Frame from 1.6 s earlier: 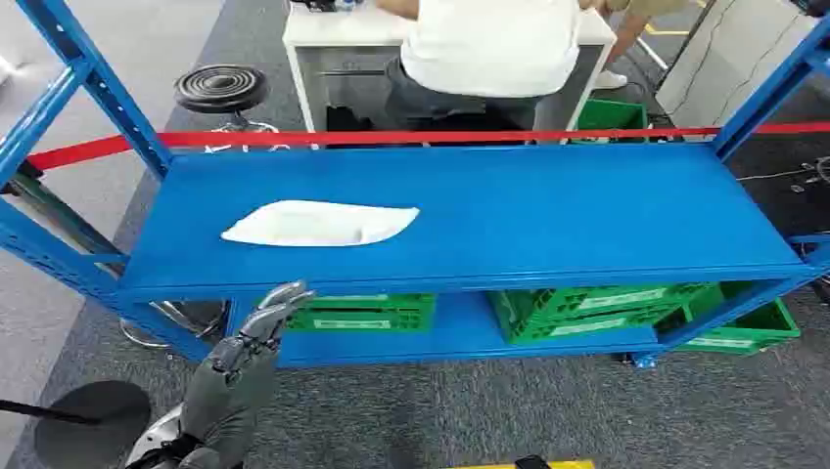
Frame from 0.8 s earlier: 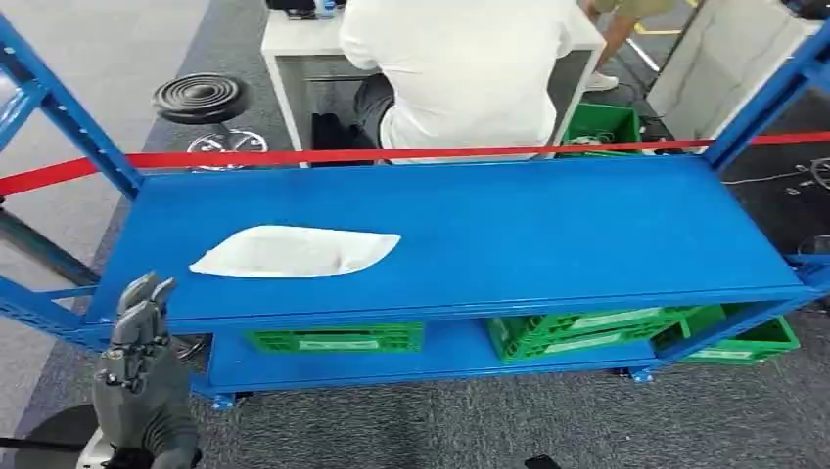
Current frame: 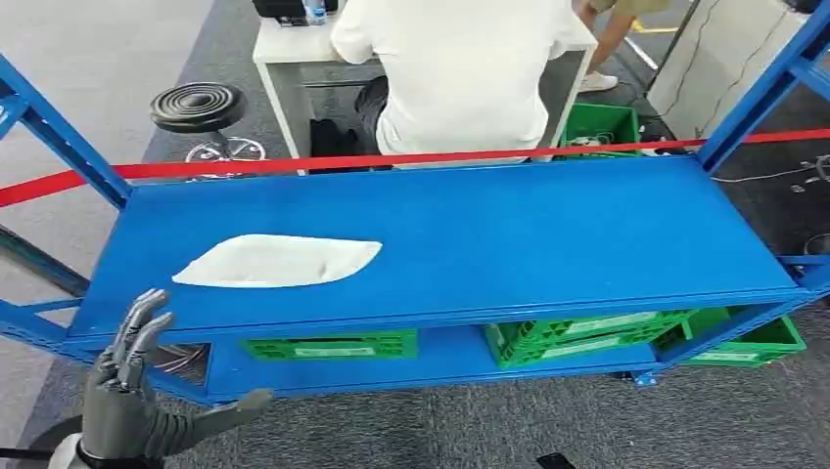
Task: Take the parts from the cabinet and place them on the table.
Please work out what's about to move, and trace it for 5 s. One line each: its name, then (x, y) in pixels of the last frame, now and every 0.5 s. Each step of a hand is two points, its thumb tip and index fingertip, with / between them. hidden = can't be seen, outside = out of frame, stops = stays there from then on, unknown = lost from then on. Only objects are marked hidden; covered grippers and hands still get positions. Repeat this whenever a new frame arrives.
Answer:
white side-mirror cover: (276, 260) (289, 260) (301, 260) (308, 261) (308, 263) (307, 265) (288, 267) (335, 262) (341, 244) (280, 214) (220, 185)
left robot hand: (271, 395)/(174, 316) (252, 372)/(189, 297) (232, 348)/(204, 278) (223, 330)/(217, 263) (231, 320)/(229, 254) (238, 309)/(240, 245) (243, 306)/(252, 245) (274, 288)/(285, 263) (289, 281)/(298, 266) (294, 292)/(284, 267) (300, 304)/(269, 269)

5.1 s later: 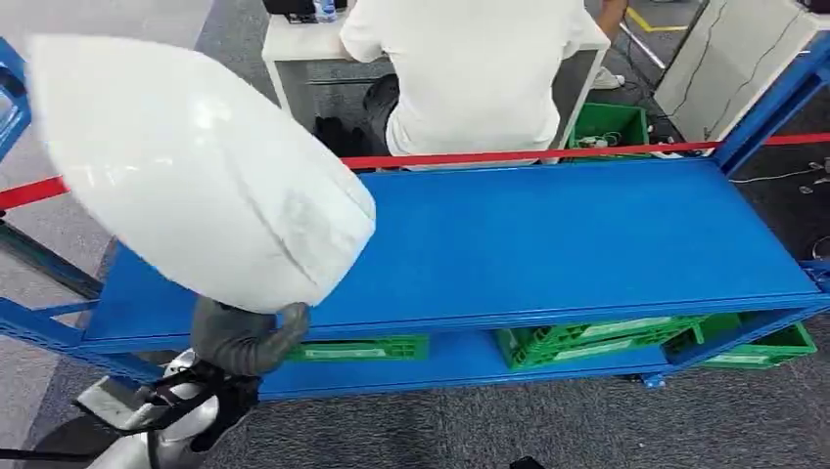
white side-mirror cover: (207, 179) (178, 207) (148, 235) (224, 236) (360, 218) (420, 231) (449, 241) (461, 239) (471, 240) (485, 243) (484, 234)
left robot hand: (301, 306)/(266, 269) (284, 335)/(247, 298) (266, 365)/(228, 326) (321, 388)/(281, 344) (399, 388)/(358, 341) (420, 379)/(383, 333) (420, 381)/(397, 334) (433, 383)/(406, 333) (436, 384)/(411, 334) (441, 385)/(418, 335) (447, 383)/(418, 334)

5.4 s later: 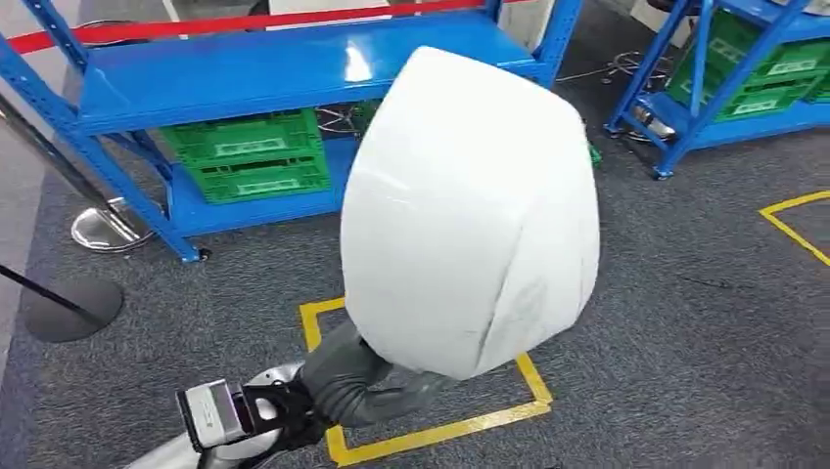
white side-mirror cover: (468, 216) (498, 210) (512, 223) (526, 236) (539, 249) (548, 265) (557, 281) (544, 293) (532, 302) (542, 302) (543, 294)
left robot hand: (447, 377)/(411, 329) (475, 390)/(421, 330) (472, 393)/(426, 335) (469, 397)/(430, 339) (467, 400)/(434, 343) (464, 406)/(436, 346) (461, 412)/(438, 349) (451, 416)/(429, 352) (443, 419)/(420, 355) (453, 421)/(427, 356) (456, 416)/(430, 352)

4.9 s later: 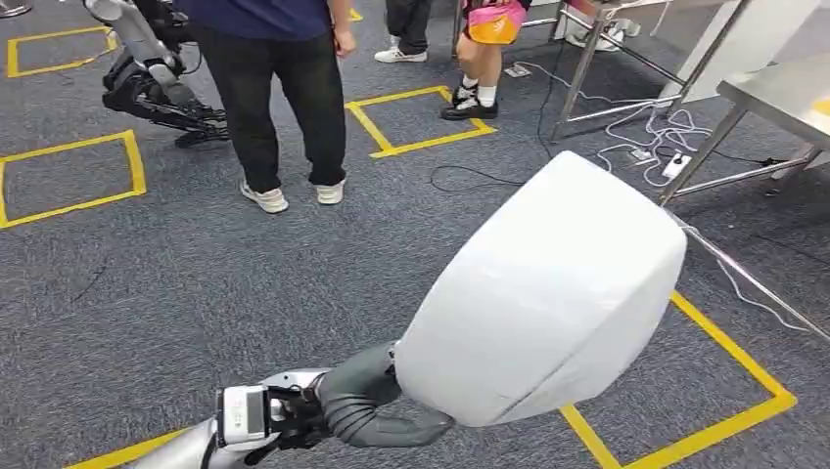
white side-mirror cover: (542, 298) (545, 280) (536, 279) (543, 275) (555, 281) (569, 285) (578, 289) (582, 290) (582, 291) (585, 294) (577, 288)
left robot hand: (454, 418)/(429, 354) (463, 407)/(434, 346) (458, 404)/(429, 345) (466, 400)/(436, 342) (468, 403)/(437, 343) stops

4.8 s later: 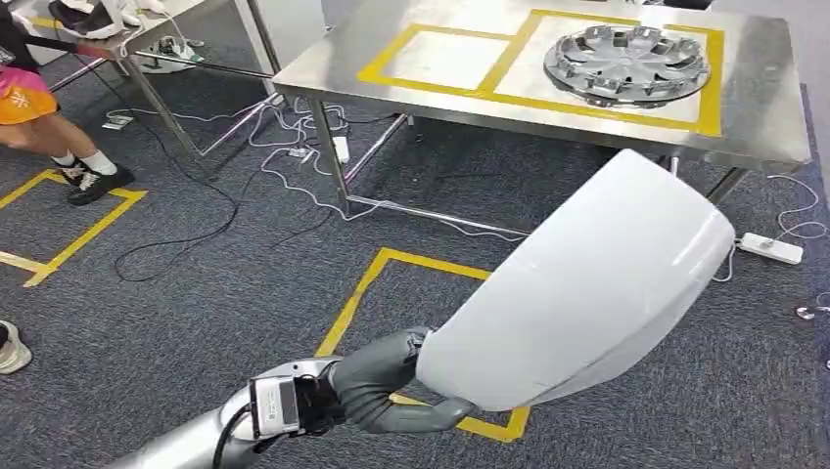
white side-mirror cover: (578, 289) (576, 288) (573, 290) (567, 292) (571, 294) (575, 295) (582, 295) (585, 301) (592, 302) (599, 305) (582, 298)

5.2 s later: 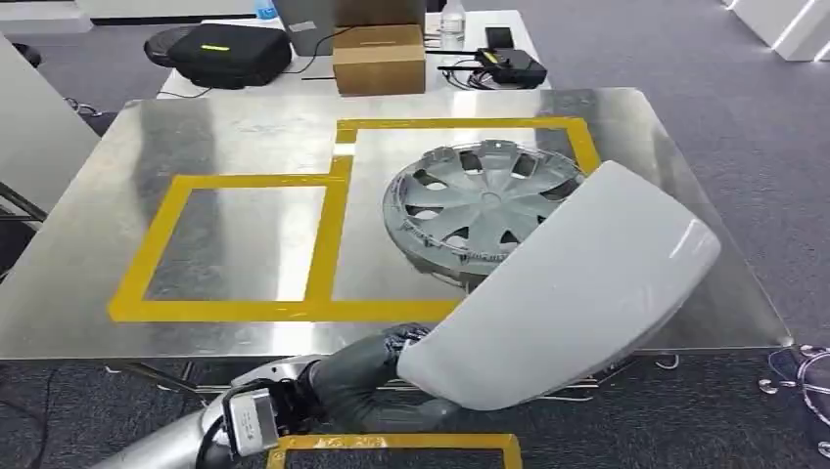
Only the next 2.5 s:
white side-mirror cover: (569, 293) (470, 266) (371, 240) (272, 214) (285, 220) (289, 233)
left robot hand: (459, 404)/(432, 337) (388, 357)/(369, 305) (317, 309)/(307, 274) (246, 262)/(244, 242) (253, 266)/(254, 246) (240, 268)/(240, 227)

